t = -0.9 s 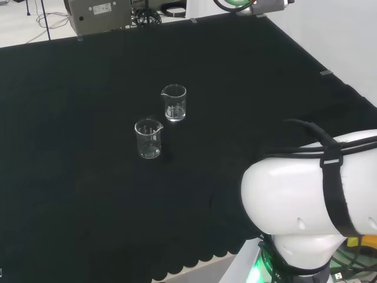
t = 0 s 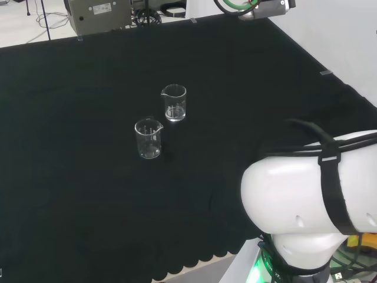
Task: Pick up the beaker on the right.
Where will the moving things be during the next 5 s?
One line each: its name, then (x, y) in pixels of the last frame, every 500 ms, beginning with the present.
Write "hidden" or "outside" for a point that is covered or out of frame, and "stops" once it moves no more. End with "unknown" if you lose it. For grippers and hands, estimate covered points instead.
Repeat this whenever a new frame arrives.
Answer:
robot's hand: outside outside outside (202, 26) (197, 40) (187, 56) (182, 74) (182, 76) (181, 82) (177, 87) (173, 92)

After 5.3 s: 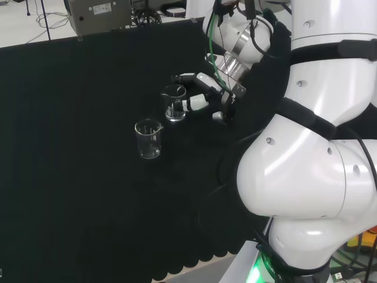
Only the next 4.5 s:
glass beaker with clear liquid: (174, 103) (174, 103) (174, 103) (174, 103) (174, 103) (174, 104) (175, 105) (176, 104) (173, 101) (175, 86)
robot's hand: (171, 92) (170, 92) (171, 95) (170, 95) (169, 97) (165, 99) (167, 100) (167, 99) (166, 100) (167, 85)

